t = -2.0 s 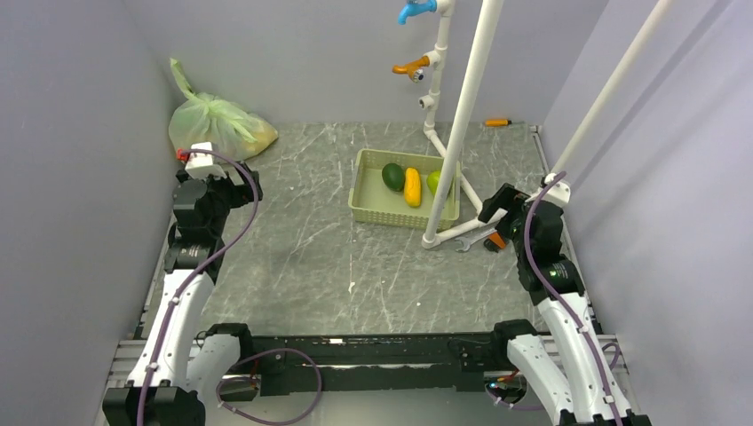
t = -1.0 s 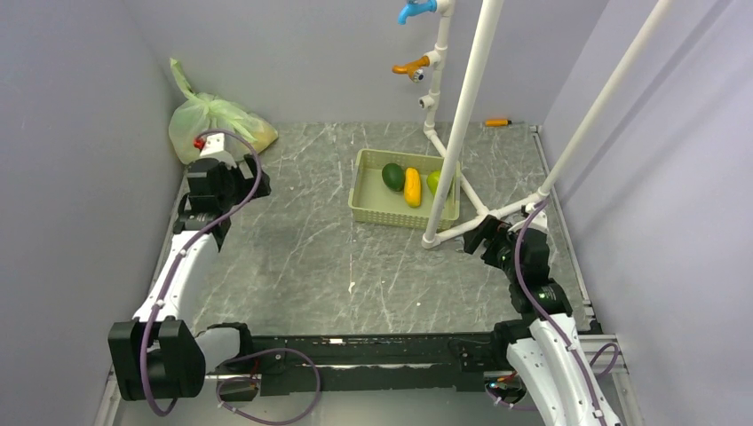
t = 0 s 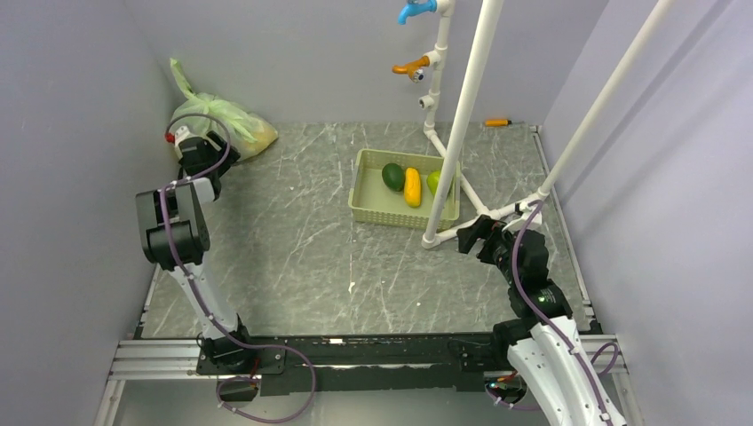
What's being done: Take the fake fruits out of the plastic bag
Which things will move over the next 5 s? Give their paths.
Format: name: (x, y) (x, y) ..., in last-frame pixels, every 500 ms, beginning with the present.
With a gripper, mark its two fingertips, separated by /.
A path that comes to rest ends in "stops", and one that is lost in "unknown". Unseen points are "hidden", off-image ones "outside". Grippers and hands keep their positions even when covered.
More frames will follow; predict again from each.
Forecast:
light green plastic bag: (216, 126) (219, 128) (222, 133) (272, 191) (305, 235) (322, 258) stops
robot's left gripper: (216, 164)/(235, 148) (216, 155)/(230, 139) (232, 165)/(232, 165) (289, 222)/(289, 222) (321, 268)/(321, 268) (316, 295)/(326, 291) (282, 252)/(304, 253) (284, 244)/(307, 252) (298, 246)/(300, 247) (296, 246)/(296, 246) (294, 246)/(294, 246)
robot's right gripper: (460, 230)/(490, 238) (459, 231)/(489, 238) (458, 230)/(488, 240) (450, 249)/(479, 260) (437, 265)/(465, 272) (398, 298)/(423, 292) (334, 286)/(359, 269) (329, 256)/(352, 244) (322, 252)/(341, 243) (321, 251)/(338, 242) (326, 247)/(327, 247)

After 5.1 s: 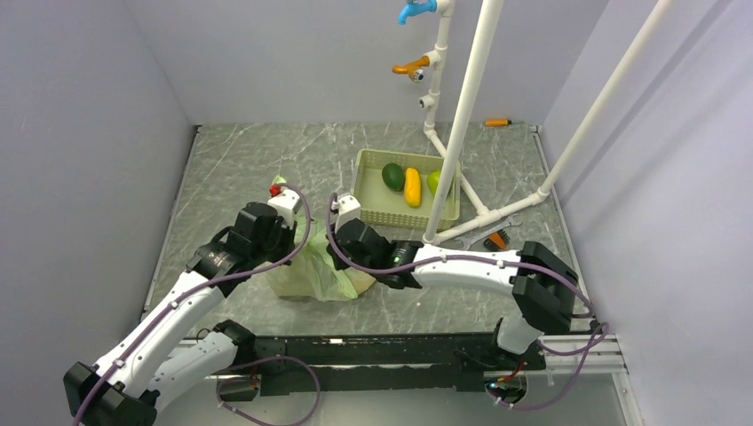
light green round fruit: hidden hidden hidden hidden hidden hidden hidden (326, 239) hidden hidden (339, 247)
robot's left gripper: (292, 245)/(292, 245) (277, 239)/(277, 239) (279, 240)/(279, 240) (280, 240)/(280, 240) (277, 239)/(277, 239) (268, 236)/(269, 236) (275, 218)/(305, 232) (278, 220)/(309, 239) (218, 213)/(261, 217) (228, 212)/(268, 217) (303, 222)/(326, 253)
robot's right gripper: (329, 247)/(329, 247) (375, 249)/(375, 249) (354, 245)/(364, 240) (320, 258)/(337, 240) (339, 239)/(341, 238) (376, 237)/(377, 237) (368, 252)/(371, 250) (335, 269)/(357, 240) (300, 264)/(319, 232) (327, 246)/(327, 246) (356, 235)/(356, 235)

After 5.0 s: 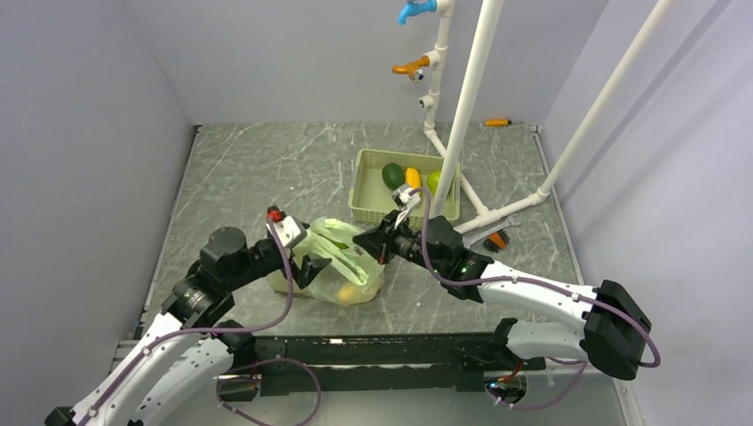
light green plastic bag: (327, 262) (326, 261) (327, 260) (324, 260) (317, 266) (320, 265) (323, 264) (321, 262) (293, 235) (281, 233) (290, 249)
small green striped watermelon: hidden hidden hidden hidden (294, 253) (292, 249) (291, 245) (291, 242) hidden hidden (266, 253)
light green round fruit: (339, 247) (339, 247) (341, 247) hidden (333, 255) (334, 251) (335, 246) (336, 245) hidden hidden (301, 234)
orange fruit: (348, 293) (348, 293) (348, 293) (349, 292) (346, 297) (346, 295) (346, 294) (347, 293) (326, 276) (315, 268) (322, 271)
robot's left gripper: (309, 226)/(330, 258) (327, 236)/(338, 277) (340, 243)/(341, 250) (265, 206)/(265, 206) (257, 236)/(257, 236) (257, 245)/(263, 245) (235, 225)/(274, 232) (271, 205)/(297, 218) (206, 174)/(206, 174) (180, 194)/(180, 194) (214, 269)/(214, 269)
robot's right gripper: (354, 237)/(354, 236) (353, 236)/(353, 236) (355, 234)/(355, 234) (375, 236)/(375, 236) (362, 248)/(382, 234) (336, 239)/(361, 220) (342, 234)/(361, 220) (345, 232)/(359, 221) (364, 165)/(364, 165) (334, 154)/(334, 154) (358, 182)/(379, 173)

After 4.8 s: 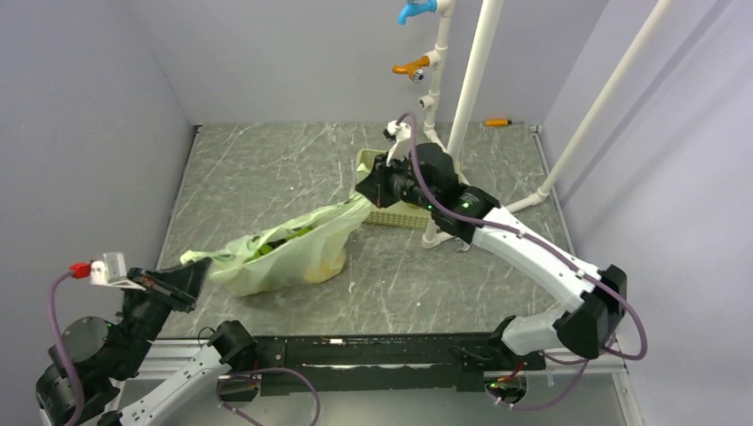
light green plastic bag: (287, 249) (294, 248) (296, 248) (287, 257) (289, 254) (289, 251) (293, 252) (280, 235) (278, 232) (284, 235) (282, 238)
small green striped watermelon: (266, 253) hidden hidden (267, 272) (271, 269) (274, 266) (275, 263) hidden (302, 254) stops
dark red fruit: hidden hidden hidden hidden hidden (299, 261) (300, 259) hidden (288, 234) stops
light green round fruit: (301, 234) hidden hidden hidden hidden (308, 242) (307, 241) (280, 216) (269, 212) (272, 216) (276, 215)
orange fruit: (318, 272) (330, 271) (333, 271) (332, 272) hidden hidden hidden (285, 198) hidden hidden (313, 215)
robot's left gripper: (207, 256)/(207, 256) (231, 273)/(231, 273) (233, 277)/(233, 277) (227, 291)/(227, 291) (176, 240)/(204, 262) (277, 190)/(311, 211) (293, 219)/(321, 238) (243, 170)/(243, 170) (253, 195)/(253, 195) (267, 194)/(267, 194) (269, 192)/(269, 192)
robot's right gripper: (358, 186)/(359, 185) (357, 185)/(387, 181) (305, 244)/(333, 249) (306, 248)/(307, 249) (322, 264)/(322, 264) (328, 259)/(328, 259) (339, 260)/(339, 260) (335, 230)/(335, 230) (340, 240)/(354, 236) (349, 266)/(369, 238) (291, 310)/(291, 310)

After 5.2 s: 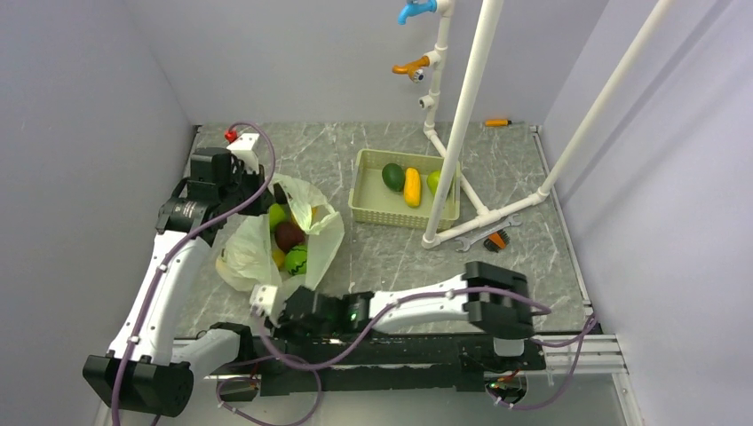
light green plastic bag: (280, 239) (284, 242) (283, 244) (285, 247) (285, 249) stops
small green striped watermelon: (298, 260) (300, 262) (300, 261) (299, 263) (295, 265) hidden hidden hidden hidden hidden (302, 217)
robot's left gripper: (273, 198)/(273, 198) (272, 201)/(272, 201) (251, 214)/(281, 216) (261, 260)/(287, 259) (271, 282)/(273, 282) (262, 289)/(262, 289) (259, 289)/(259, 289) stops
robot's right gripper: (272, 332)/(272, 331) (294, 345)/(304, 302) (304, 295)/(319, 267) (289, 292)/(291, 287) (283, 284)/(287, 280) (278, 268)/(290, 254) (287, 267)/(305, 245) (292, 264)/(308, 244) (291, 267)/(307, 247) (284, 259)/(301, 238) (288, 228)/(307, 206)

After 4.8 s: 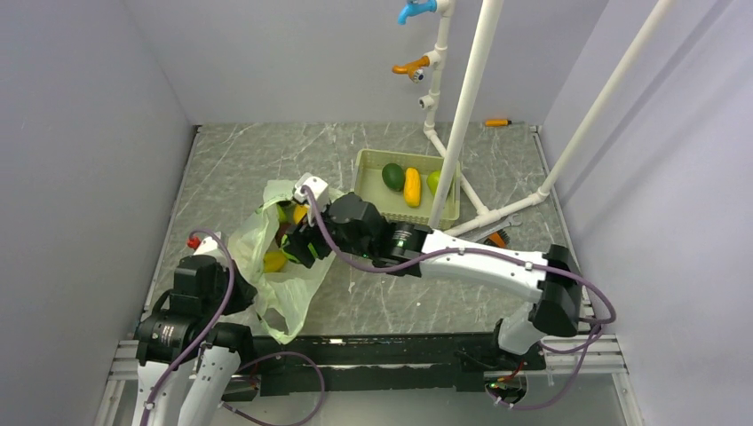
small green striped watermelon: (298, 245) (311, 180) (343, 171) (372, 163) stops
robot's right gripper: (286, 245)/(304, 223) (304, 168)/(328, 149) (353, 126)/(376, 119) (366, 153)/(387, 147) (368, 162)/(387, 156) (362, 162)/(391, 152) (316, 191)/(342, 166) (280, 278)/(287, 261) (288, 254)/(299, 238) (276, 250)/(294, 224) (286, 251)/(301, 230)

